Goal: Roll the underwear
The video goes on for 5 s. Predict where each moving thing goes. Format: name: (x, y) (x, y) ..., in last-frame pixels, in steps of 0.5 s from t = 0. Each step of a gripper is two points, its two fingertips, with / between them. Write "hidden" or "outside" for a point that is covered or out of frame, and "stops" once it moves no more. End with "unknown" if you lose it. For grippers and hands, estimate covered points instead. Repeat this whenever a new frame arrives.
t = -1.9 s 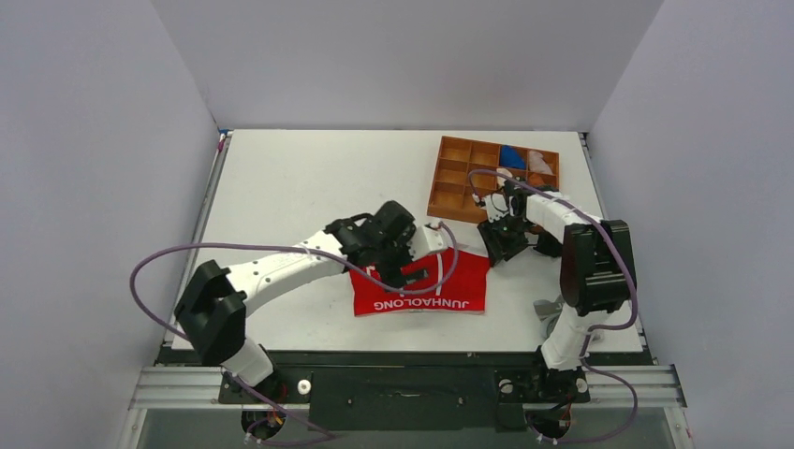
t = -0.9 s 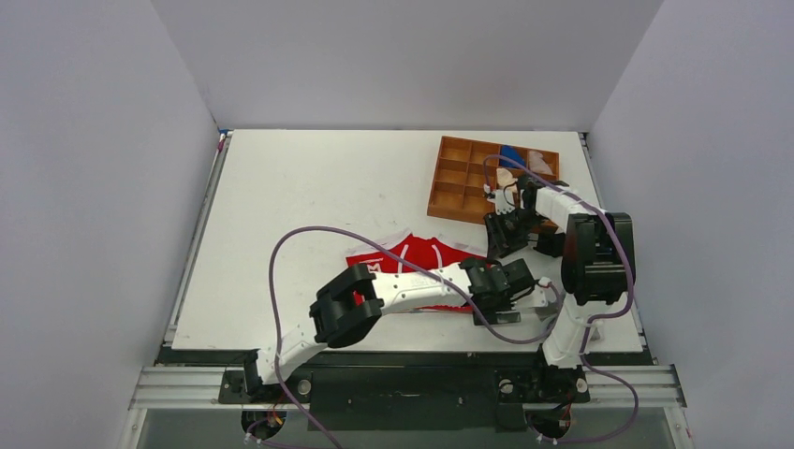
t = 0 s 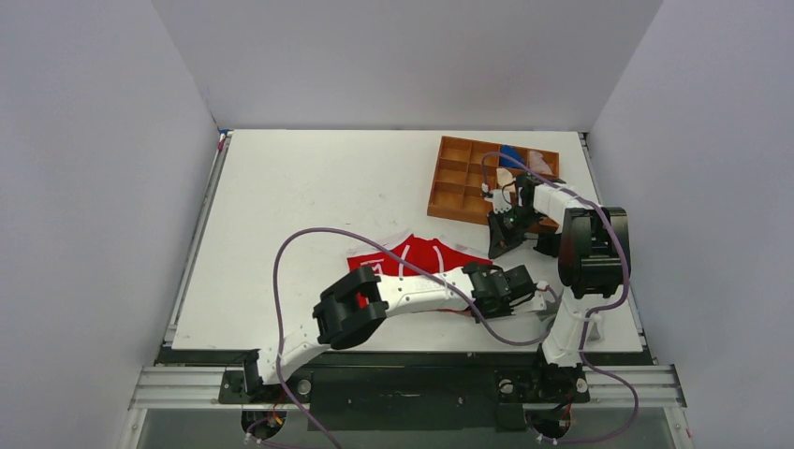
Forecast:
red underwear with white trim: (417, 275) (415, 279) (405, 282) (398, 280) (396, 275) (389, 275) (373, 272) (359, 269) (348, 267) stops
robot's left gripper: (479, 308)/(480, 310) (467, 331)/(467, 333) (447, 322)/(447, 323) (442, 306)/(442, 308) (417, 291)/(418, 293) (388, 281)/(389, 283) (364, 279)/(365, 281) (350, 276)/(352, 277) (331, 271)/(335, 274) (304, 270)/(318, 281) (298, 259)/(323, 276)
robot's right gripper: (489, 257)/(491, 257) (498, 277)/(501, 276) (479, 267)/(481, 266) (455, 231)/(456, 229) (421, 221)/(422, 220) (395, 218)/(396, 216) (375, 222)/(376, 221) (358, 217)/(360, 216) (336, 212)/(343, 207) (368, 225)/(381, 214) (382, 235)/(393, 223)

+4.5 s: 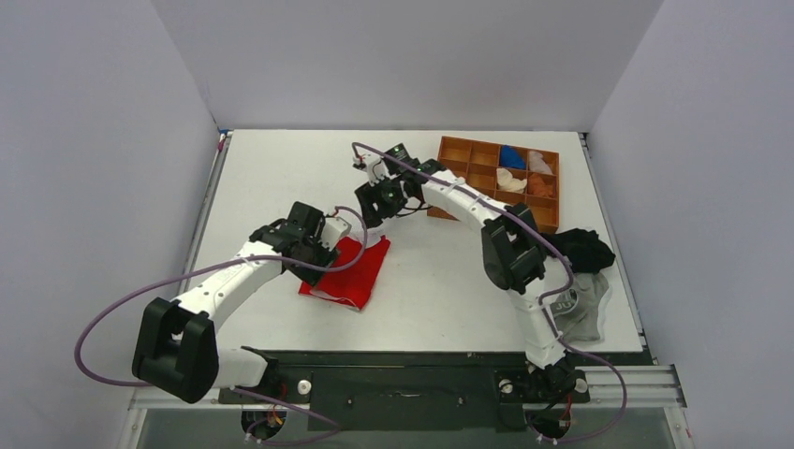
robot's left gripper: (305, 269)/(318, 280) (298, 262)/(323, 280) (300, 256)/(322, 264) (316, 261)/(329, 262) (323, 255)/(328, 255) (325, 253)/(326, 253) (320, 243)/(321, 243) (308, 243)/(310, 243) (295, 245)/(314, 250) (304, 276)/(314, 279) (309, 286)/(310, 286)
robot's right gripper: (365, 226)/(377, 216) (382, 233)/(393, 221) (380, 241)/(391, 227) (385, 251)/(395, 239) (390, 255)/(399, 243) (391, 257)/(400, 245) (391, 258)/(400, 246) (391, 258)/(400, 246) (391, 258)/(400, 247) (393, 259)/(402, 248) (382, 233)/(390, 223)

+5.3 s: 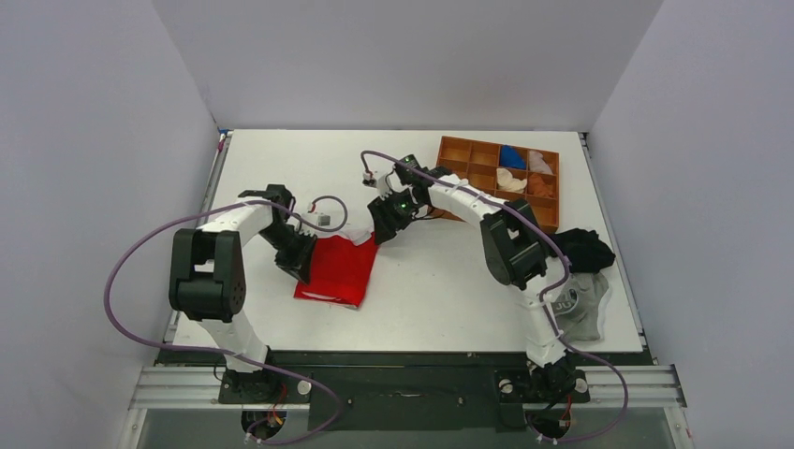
robot's left gripper: (308, 283)/(309, 283) (305, 284)/(306, 284) (299, 282)/(300, 283) (294, 281)/(295, 282) (290, 275)/(303, 282) (315, 259)/(334, 285) (343, 281)/(352, 310) (339, 292)/(346, 320) (340, 301)/(344, 319) (344, 307)/(344, 309) (344, 308)/(345, 309)
robot's right gripper: (376, 243)/(384, 234) (372, 243)/(376, 240) (378, 247)/(379, 246) (385, 251)/(386, 249) (386, 253)/(387, 252) (385, 254)/(387, 253) (385, 252)/(386, 251) (386, 252)/(387, 251) (386, 252)/(388, 251) (389, 253)/(391, 252) (396, 247)/(398, 245)

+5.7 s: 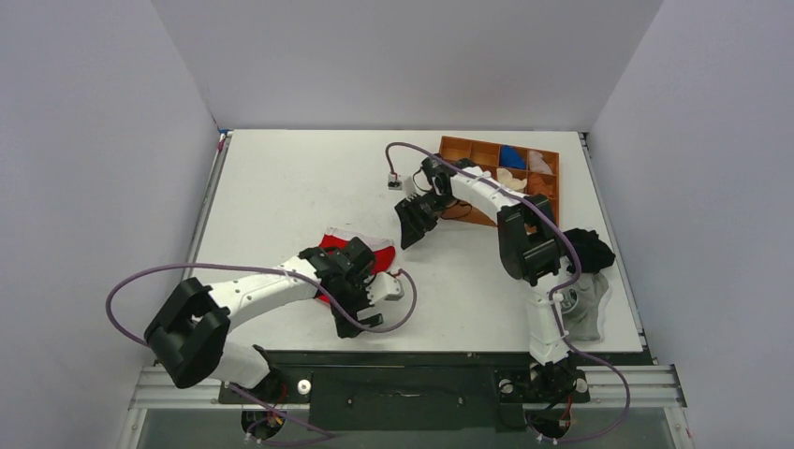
red underwear with white trim: (355, 267) (357, 267) (360, 268) (363, 268) (365, 268) (368, 269) (371, 269) (373, 270) (376, 270) stops
robot's left gripper: (348, 300)/(355, 335) (320, 259)/(338, 288) (312, 273)/(331, 295) (312, 278)/(331, 298) (322, 267)/(339, 287) (303, 255)/(324, 275) (365, 262)/(378, 280) (392, 261)/(408, 271) (393, 205)/(411, 195) (360, 202)/(382, 212) (347, 241)/(367, 260)
robot's right gripper: (402, 248)/(408, 241) (382, 239)/(389, 230) (384, 247)/(388, 243) (386, 247)/(393, 239) (399, 247)/(408, 235) (401, 234)/(410, 219) (453, 244)/(465, 230) (498, 250)/(513, 240) (505, 252)/(521, 243) stops

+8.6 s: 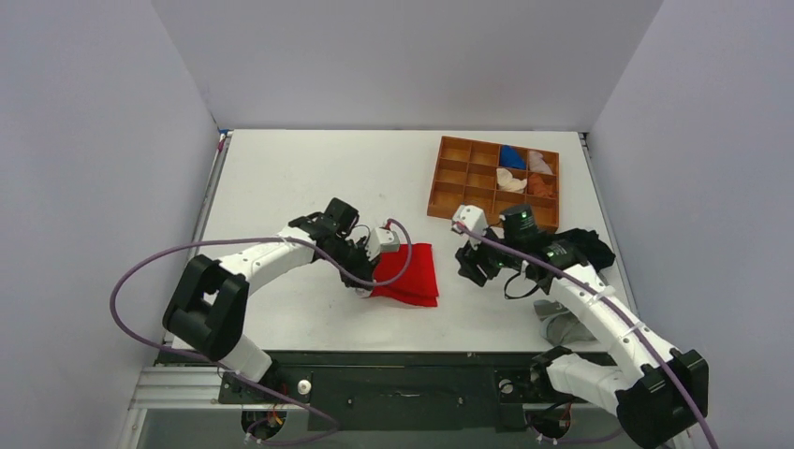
red underwear with white trim: (401, 274) (400, 275) (399, 277) (398, 277) (397, 277) (399, 280) (401, 284) stops
robot's left gripper: (372, 286)/(373, 288) (371, 293)/(371, 294) (370, 297)/(371, 298) (370, 299)/(370, 300) (370, 299)/(370, 300) (368, 299)/(368, 300) (369, 303)/(369, 304) stops
robot's right gripper: (460, 271)/(470, 254) (437, 306)/(440, 286) (433, 313)/(434, 294) (431, 310)/(432, 292) (429, 303)/(429, 299) (433, 307)/(433, 304) (435, 310)/(436, 298) (432, 323)/(433, 301) (429, 320)/(429, 302) (428, 315)/(428, 308) (430, 314)/(430, 310)

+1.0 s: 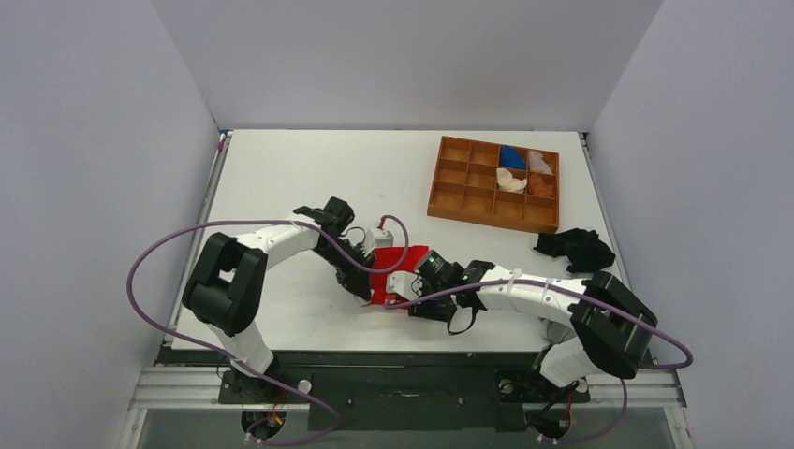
red underwear with white trim: (399, 277) (398, 277) (397, 277) (399, 280) (401, 284) (402, 285) stops
robot's right gripper: (433, 313)/(434, 294) (431, 309)/(432, 292) (429, 303)/(430, 300) (433, 307)/(433, 304) (435, 311)/(436, 297) (433, 324)/(433, 302) (429, 320)/(429, 302) (428, 314)/(428, 308) (431, 315)/(430, 312) (435, 319)/(434, 316) (439, 308)/(439, 306)

